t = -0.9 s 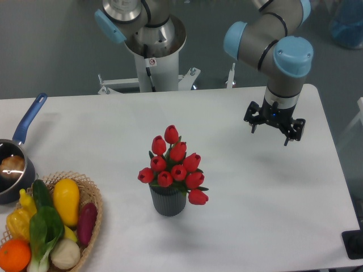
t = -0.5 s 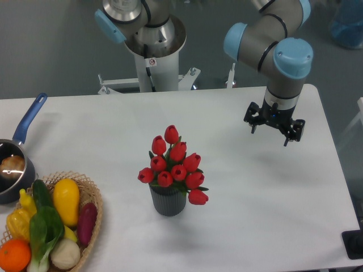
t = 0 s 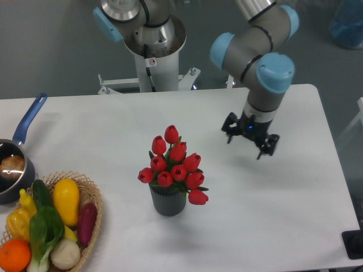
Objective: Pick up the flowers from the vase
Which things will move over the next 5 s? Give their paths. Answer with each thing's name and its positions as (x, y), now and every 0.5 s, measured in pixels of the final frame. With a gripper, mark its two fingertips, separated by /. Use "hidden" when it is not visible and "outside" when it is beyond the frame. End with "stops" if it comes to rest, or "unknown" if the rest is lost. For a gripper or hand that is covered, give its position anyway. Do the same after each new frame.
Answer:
red tulip bouquet: (174, 169) (173, 169) (173, 169) (170, 169) (166, 171) (169, 169) (180, 151) (209, 128) (246, 109) (279, 135) (280, 142)
gripper: (257, 157)/(230, 143) (223, 171)/(197, 152) (207, 173)/(178, 150) (182, 184)/(157, 158) (168, 175)/(168, 175) (172, 173)/(172, 173) (169, 157)/(169, 157) (193, 135)/(193, 135) (227, 113)/(227, 113) (275, 134)/(275, 134) (274, 131)/(274, 131)

